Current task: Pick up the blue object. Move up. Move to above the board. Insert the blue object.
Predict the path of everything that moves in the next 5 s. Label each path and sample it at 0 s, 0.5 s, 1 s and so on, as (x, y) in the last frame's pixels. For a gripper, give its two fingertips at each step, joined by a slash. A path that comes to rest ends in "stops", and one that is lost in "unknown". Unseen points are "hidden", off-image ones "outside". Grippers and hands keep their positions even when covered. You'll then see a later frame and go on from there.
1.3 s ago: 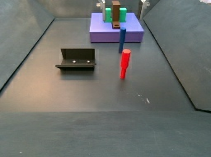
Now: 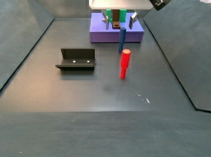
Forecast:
blue peg: (122, 40) (122, 40) (122, 40) (122, 40) (123, 38) (124, 32) (125, 20) hidden hidden hidden hidden
gripper: (107, 28)/(129, 28) (108, 33)/(130, 33) (115, 35)/(125, 35) (116, 36)/(126, 35) (117, 35)/(127, 35) (116, 34)/(126, 33) (118, 15)/(129, 15) outside outside outside outside

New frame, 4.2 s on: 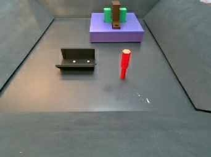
blue peg: hidden hidden hidden hidden hidden (114, 1) (114, 2) (114, 4) (113, 6) (113, 8) hidden
gripper: outside outside outside outside outside outside outside outside (109, 2)/(116, 1) (109, 5)/(116, 4) (109, 6)/(117, 6)

